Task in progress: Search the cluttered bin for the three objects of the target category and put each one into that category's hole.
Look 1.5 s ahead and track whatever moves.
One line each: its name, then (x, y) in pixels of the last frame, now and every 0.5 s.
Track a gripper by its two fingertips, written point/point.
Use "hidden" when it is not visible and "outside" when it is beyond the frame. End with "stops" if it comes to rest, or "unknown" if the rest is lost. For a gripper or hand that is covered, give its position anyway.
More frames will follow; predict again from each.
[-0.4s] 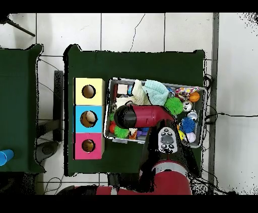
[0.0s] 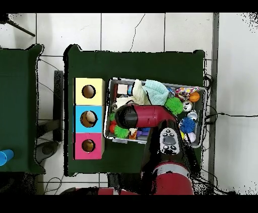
cream cloth: (133, 98) (138, 98) (142, 99) (147, 103)
gripper: (138, 107)/(138, 107) (143, 107)/(143, 107) (150, 106)/(150, 106) (159, 109)/(159, 109)

